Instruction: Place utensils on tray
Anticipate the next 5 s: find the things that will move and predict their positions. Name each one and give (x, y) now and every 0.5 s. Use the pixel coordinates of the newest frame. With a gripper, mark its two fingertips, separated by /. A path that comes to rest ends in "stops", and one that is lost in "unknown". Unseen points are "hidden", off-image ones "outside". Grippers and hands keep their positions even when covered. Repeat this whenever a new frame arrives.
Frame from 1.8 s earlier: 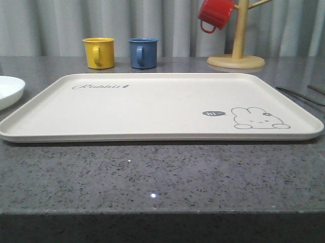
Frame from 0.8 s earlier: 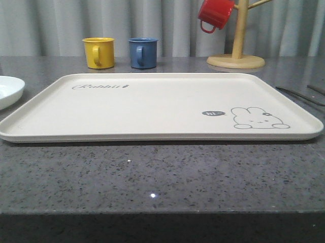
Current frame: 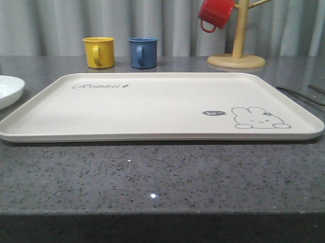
white plate: (9, 92) (8, 90) (26, 58) (69, 31) (102, 86) (109, 98) stops
metal fork: (303, 96) (303, 96) (303, 96) (303, 96) (303, 96) (303, 96) (303, 96) (303, 96) (303, 96) (303, 96) (295, 97)
robot's left gripper: outside outside outside (125, 50)/(125, 51) (134, 97)/(138, 102) outside outside outside stops
robot's right gripper: outside outside outside outside outside outside outside outside outside outside (312, 101)/outside

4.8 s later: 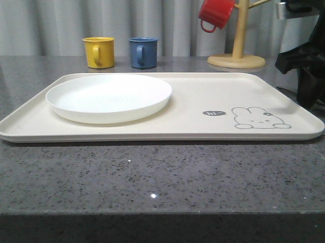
metal fork: (303, 96) (271, 100) (233, 104) (202, 107) stops
pair of metal chopsticks: (317, 90) (317, 90) (317, 90) (317, 90) (317, 90) (317, 90) (317, 90) (317, 90) (319, 89) (321, 67) (287, 68)
robot's right gripper: (311, 99)/outside (324, 82)/outside (210, 70)/(214, 70) (199, 96)/(203, 97) (186, 87)/(209, 89) (252, 45)/(280, 45) outside outside outside outside (314, 57)/(324, 58)

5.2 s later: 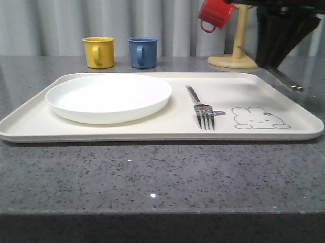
pair of metal chopsticks: (271, 69) (239, 100) (237, 104) (236, 107) stops
metal spoon: hidden hidden hidden hidden hidden hidden hidden hidden hidden (284, 95) (280, 107)
robot's right gripper: (266, 60)/(276, 61) (233, 90)/(242, 91) (232, 98)/(243, 99) (271, 63)/(288, 63) outside outside outside outside (308, 43)/(313, 43) (271, 83)/(276, 83) (268, 95)/(275, 95)

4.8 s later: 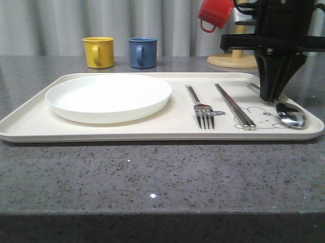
robot's right gripper: (269, 94)/(274, 95) (265, 94)/(276, 95) (282, 7)/(290, 7) outside outside outside outside outside outside outside outside

